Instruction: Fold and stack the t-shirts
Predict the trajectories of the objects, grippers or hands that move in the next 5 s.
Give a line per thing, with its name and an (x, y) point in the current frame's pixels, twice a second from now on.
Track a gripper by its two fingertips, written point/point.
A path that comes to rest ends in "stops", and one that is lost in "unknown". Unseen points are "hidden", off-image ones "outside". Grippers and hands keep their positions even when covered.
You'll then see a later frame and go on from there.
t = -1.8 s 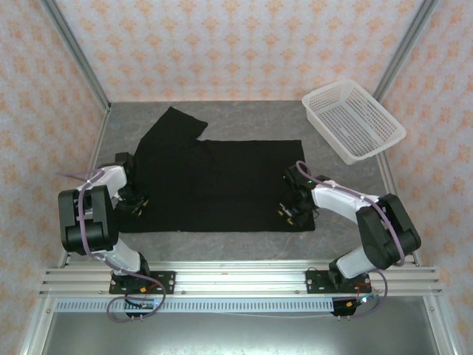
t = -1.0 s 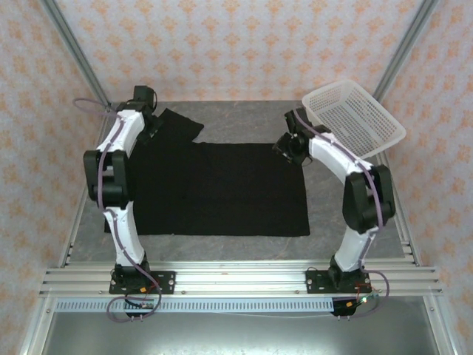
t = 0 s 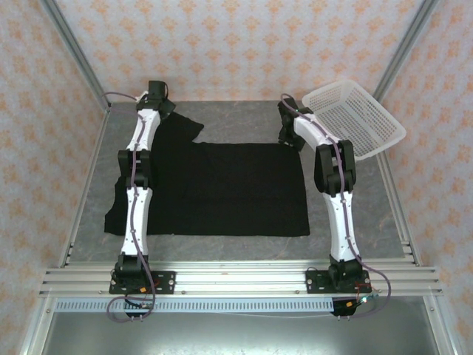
black t-shirt with floral print: (207, 185) (207, 186) (207, 186) (207, 187) (210, 196) (210, 203) (212, 206) (213, 208) (214, 208) (214, 210) (211, 211)
robot's left gripper: (157, 120)/(166, 108) (155, 138)/(164, 129) (158, 136)/(158, 136) (155, 120)/(155, 120) (146, 155)/(146, 155) (131, 186)/(131, 186) (125, 200)/(125, 200) (125, 212)/(125, 212) (127, 217)/(127, 217) (120, 221)/(120, 221) (125, 233)/(135, 223)
robot's right gripper: (287, 144)/(296, 147) (287, 146)/(295, 149) (290, 148)/(290, 148) (292, 143)/(292, 143) (295, 158)/(295, 158) (304, 176)/(304, 176) (304, 184)/(304, 184) (306, 191)/(308, 192) (304, 188)/(309, 191) (298, 201)/(305, 204) (298, 196)/(307, 201)

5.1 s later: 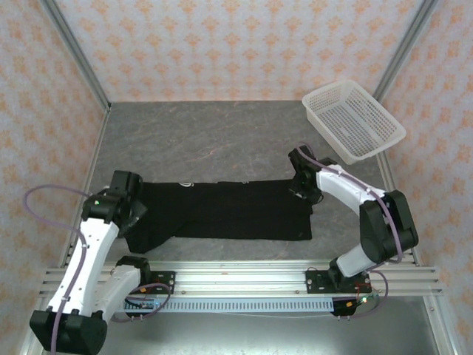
black t-shirt with floral print: (211, 212) (210, 212) (209, 210) (210, 201) (211, 197) stops
robot's left gripper: (122, 225)/(136, 211) (120, 191)/(131, 178) (121, 179)/(126, 174) (117, 170)/(117, 170) (113, 171)/(124, 162) (119, 212)/(129, 200) (129, 228)/(135, 213) (135, 243)/(139, 230) (137, 231)/(137, 231) (133, 222)/(133, 222) (133, 218)/(139, 203)
robot's right gripper: (297, 192)/(306, 197) (288, 184)/(297, 188) (291, 183)/(296, 185) (297, 181)/(298, 181) (296, 176)/(301, 179) (275, 170)/(284, 174) (262, 177)/(272, 181) (261, 178)/(270, 182) (277, 184)/(287, 189) (309, 198)/(318, 207) (309, 195)/(318, 204)

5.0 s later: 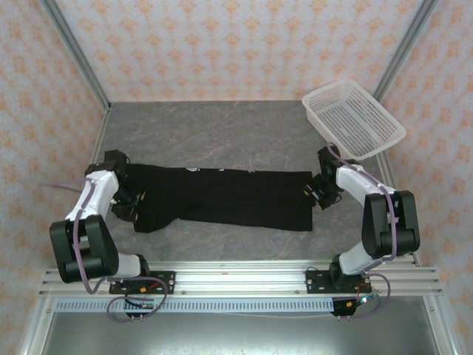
black t-shirt with floral print: (214, 197) (214, 197) (214, 197) (215, 195) (215, 187) (214, 174) (212, 181) (214, 184) (214, 187) (213, 191) (213, 192)
robot's left gripper: (134, 217)/(140, 202) (144, 214)/(146, 209) (143, 210)/(143, 210) (139, 193)/(139, 193) (135, 111)/(135, 111) (138, 96)/(138, 96) (127, 122)/(127, 122) (127, 147)/(127, 147) (114, 166)/(114, 166) (116, 191)/(116, 191) (115, 196)/(115, 196)
robot's right gripper: (309, 194)/(318, 204) (310, 193)/(319, 202) (311, 202)/(316, 208) (313, 195)/(313, 195) (311, 158)/(311, 158) (304, 143)/(304, 143) (305, 161)/(305, 161) (306, 160)/(306, 160) (309, 168)/(309, 168) (309, 190)/(309, 190) (312, 190)/(312, 190)

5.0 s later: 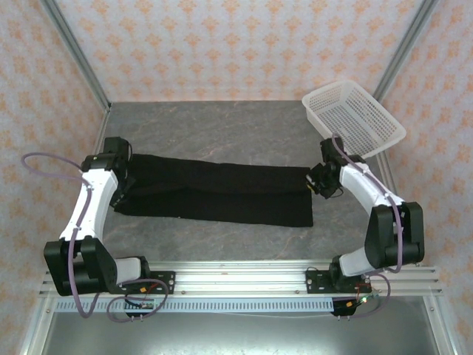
black t-shirt with floral print: (213, 192) (213, 192) (213, 192) (213, 192) (213, 192) (213, 192) (224, 187) (245, 179) (250, 177) stops
robot's left gripper: (115, 196)/(115, 196) (119, 206)/(119, 206) (116, 190)/(116, 190) (123, 192)/(123, 192) (102, 187)/(115, 174) (141, 205)/(146, 197) (158, 174)/(162, 168) (207, 126)/(212, 118) (196, 135)/(205, 122) (226, 243)/(243, 236) (244, 251)/(252, 247)
robot's right gripper: (312, 187)/(312, 187) (309, 198)/(315, 204) (309, 190)/(316, 197) (310, 188)/(317, 195) (308, 183)/(316, 189) (295, 177)/(300, 180) (301, 195)/(306, 200) (285, 220)/(290, 227) (294, 190)/(303, 202) (304, 198)/(317, 208) (305, 213)/(318, 223)

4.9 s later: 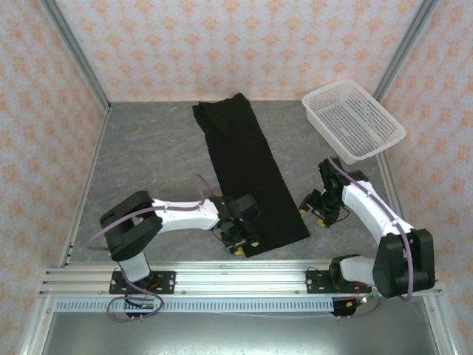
black t-shirt with floral print: (250, 177) (247, 176) (239, 175) (237, 175) (235, 179) (233, 176) (231, 165) (229, 156) (228, 153) stops
robot's left gripper: (243, 250)/(254, 245) (229, 247)/(229, 247) (218, 246)/(218, 246) (217, 246)/(217, 246) (215, 248)/(215, 248) (213, 243)/(213, 243) (203, 204)/(203, 204) (199, 172)/(199, 172) (202, 163)/(202, 163) (194, 162)/(203, 152) (205, 172)/(205, 172)
robot's right gripper: (304, 212)/(318, 221) (294, 225)/(309, 233) (275, 237)/(289, 242) (277, 239)/(284, 242) (272, 235)/(272, 235) (274, 236)/(274, 236) (268, 198)/(268, 198) (257, 161)/(257, 161) (256, 156)/(256, 156) (255, 148)/(265, 155) (254, 159)/(255, 160)

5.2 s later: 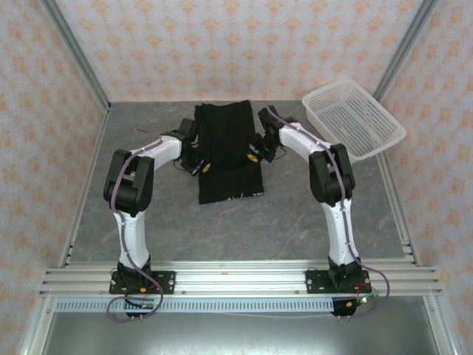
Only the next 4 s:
black t-shirt with floral print: (228, 152) (229, 152) (229, 152) (229, 152) (229, 152) (229, 160) (230, 182) (227, 190) (228, 189)
robot's left gripper: (207, 167)/(207, 167) (201, 151)/(201, 151) (193, 197)/(204, 186) (200, 212)/(209, 200) (205, 205)/(207, 202) (198, 203)/(198, 203) (196, 225)/(196, 225) (188, 199)/(188, 199) (190, 175)/(190, 175)
robot's right gripper: (251, 157)/(251, 158) (253, 148)/(254, 150) (260, 166)/(271, 176) (255, 188)/(266, 198) (259, 193)/(259, 193) (258, 199)/(258, 199) (263, 226)/(263, 226) (264, 202)/(264, 202) (259, 171)/(259, 171)

